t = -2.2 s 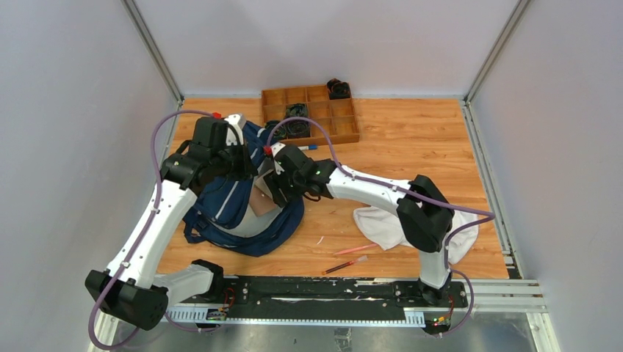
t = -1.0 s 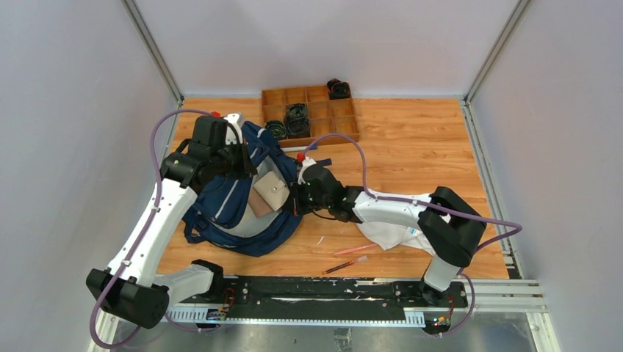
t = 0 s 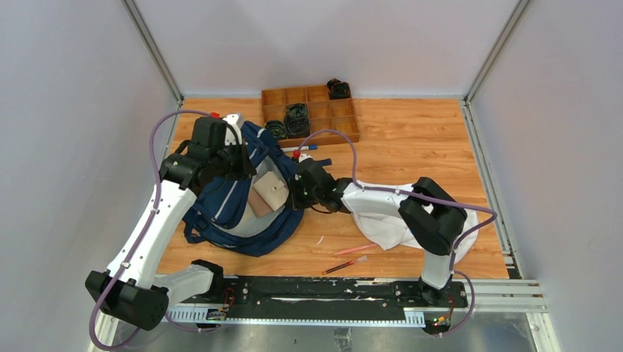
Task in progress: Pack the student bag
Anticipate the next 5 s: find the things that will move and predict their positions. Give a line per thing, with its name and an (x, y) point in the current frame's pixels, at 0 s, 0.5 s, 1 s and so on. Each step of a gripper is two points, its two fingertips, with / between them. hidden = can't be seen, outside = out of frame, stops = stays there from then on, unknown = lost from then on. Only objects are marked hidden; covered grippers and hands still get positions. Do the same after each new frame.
beige wallet: (272, 191) (255, 183) (255, 183) (255, 183) hidden hidden hidden hidden hidden hidden hidden
robot's left gripper: (255, 172)/(255, 172) (254, 171)/(255, 171) (254, 173)/(255, 173) (254, 173)/(255, 173) (254, 174)/(255, 174) (268, 175)/(268, 175) (279, 183)/(296, 185) (258, 170)/(278, 172) (258, 173)/(278, 175) stops
robot's right gripper: (286, 204)/(286, 204) (258, 185)/(258, 185) (265, 190)/(265, 190) (258, 189)/(258, 189) (268, 196)/(271, 196) (336, 208)/(350, 204) (358, 234)/(372, 231) (347, 257)/(361, 245) (343, 264)/(354, 251) (343, 272)/(352, 259) (339, 267)/(342, 262)

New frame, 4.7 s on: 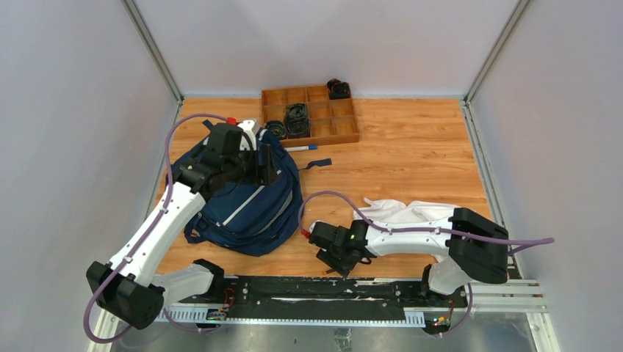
red pen with clear cap: (346, 264) (340, 264) (335, 258) (330, 245) (327, 239) (320, 229) (296, 204) (273, 189) hidden hidden hidden
robot's left gripper: (258, 176)/(278, 177) (246, 178)/(266, 177) (247, 188)/(267, 193) (251, 197)/(268, 209) (256, 203)/(262, 207) (258, 195)/(258, 195) (255, 181)/(255, 181) (263, 177)/(263, 177) (256, 175)/(256, 175) (256, 171)/(256, 171) (255, 167)/(255, 167)
robot's right gripper: (342, 271)/(348, 260) (337, 263)/(337, 261) (331, 256)/(331, 256) (327, 240)/(327, 240) (325, 235)/(325, 235) (320, 227)/(320, 227) (297, 203)/(297, 203) (270, 184)/(270, 184) (251, 161)/(258, 168) (251, 168)/(258, 172) (310, 208)/(320, 202)

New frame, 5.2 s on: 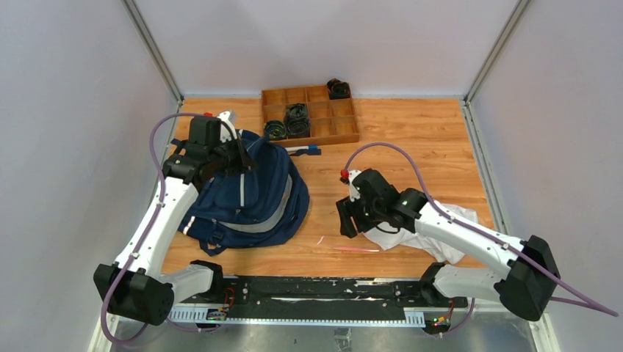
pink-orange pen: (355, 249) (357, 250) (343, 244) (329, 238) (274, 187) hidden hidden hidden (241, 176) stops
robot's left gripper: (256, 165)/(256, 165) (258, 165)/(258, 165) (258, 165)/(258, 165) (257, 167)/(257, 167) (258, 167)/(258, 167) (258, 168)/(258, 168) (249, 169)/(249, 169) (235, 178)/(235, 178) stops
robot's right gripper: (341, 232)/(355, 224) (351, 256)/(366, 246) (353, 250)/(355, 248) (332, 239)/(332, 239) (270, 181)/(270, 181) (248, 164)/(257, 168) (278, 156)/(290, 155) (316, 155)/(323, 154) (309, 144)/(315, 144) (307, 145)/(315, 144) (312, 152)/(319, 152)

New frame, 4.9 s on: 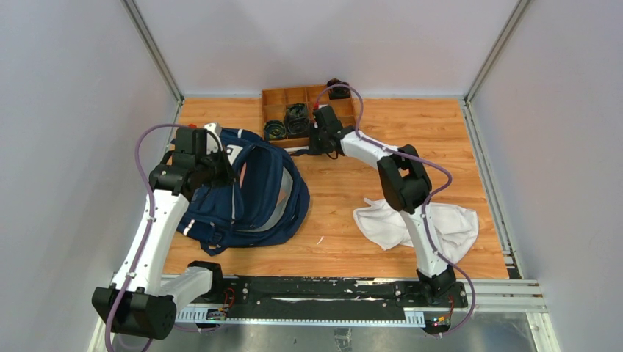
white marker with blue cap: (300, 148) (300, 148) (300, 149) (300, 149) (300, 149) (300, 150) (301, 152) (303, 155) (304, 157) (304, 157) (309, 163)
robot's right gripper: (310, 150)/(318, 149) (312, 155)/(323, 154) (307, 148)/(320, 147) (306, 145)/(317, 143) (304, 143)/(313, 142) (302, 143)/(312, 142) (305, 153)/(316, 151) (314, 160)/(315, 160) (338, 199)/(344, 197) (310, 154)/(321, 149) (305, 159)/(311, 156)

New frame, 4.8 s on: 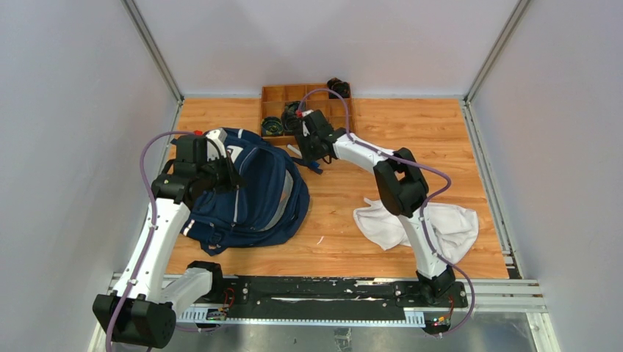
white marker with blue cap: (304, 157) (319, 174) (349, 208) (302, 191) (258, 182) hidden hidden hidden hidden hidden hidden
robot's left gripper: (245, 183)/(245, 183) (245, 183)/(245, 183) (247, 180)/(247, 180) (248, 179)/(248, 179) (251, 180)/(251, 180) (252, 180)/(252, 180) (264, 169)/(272, 168) (228, 179)/(242, 177) (231, 222)/(244, 217) (234, 234)/(245, 229) (243, 232)/(243, 232)
robot's right gripper: (303, 158)/(314, 154) (321, 178)/(321, 178) (352, 213)/(352, 213) (286, 188)/(287, 188) (257, 181)/(265, 180) (267, 183)/(269, 182) (322, 203)/(331, 201) (326, 205)/(336, 202) (309, 208)/(322, 204) (304, 210)/(316, 206) (304, 210)/(316, 207)

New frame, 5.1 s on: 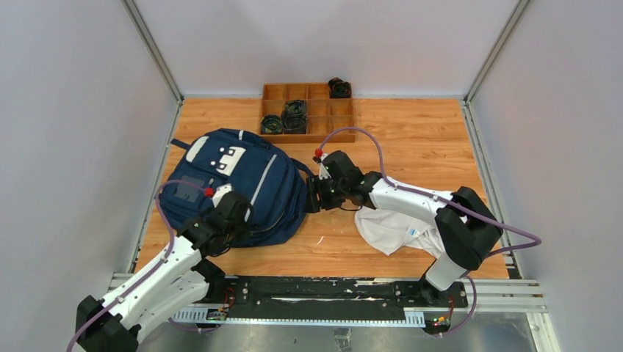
robot's left gripper: (247, 233)/(247, 233) (279, 225)/(282, 225) (260, 217)/(280, 214) (242, 235)/(256, 222) (239, 230)/(249, 218) (233, 227)/(246, 216) (241, 219)/(241, 219) (230, 214)/(230, 214) (233, 216)/(249, 204) (248, 220)/(263, 206) (250, 208)/(251, 208)
robot's right gripper: (304, 211)/(316, 207) (304, 219)/(316, 217) (304, 213)/(314, 206) (277, 232)/(288, 222) (271, 226)/(283, 220) (268, 231)/(279, 225) (276, 227)/(276, 227) (286, 215)/(286, 215) stops

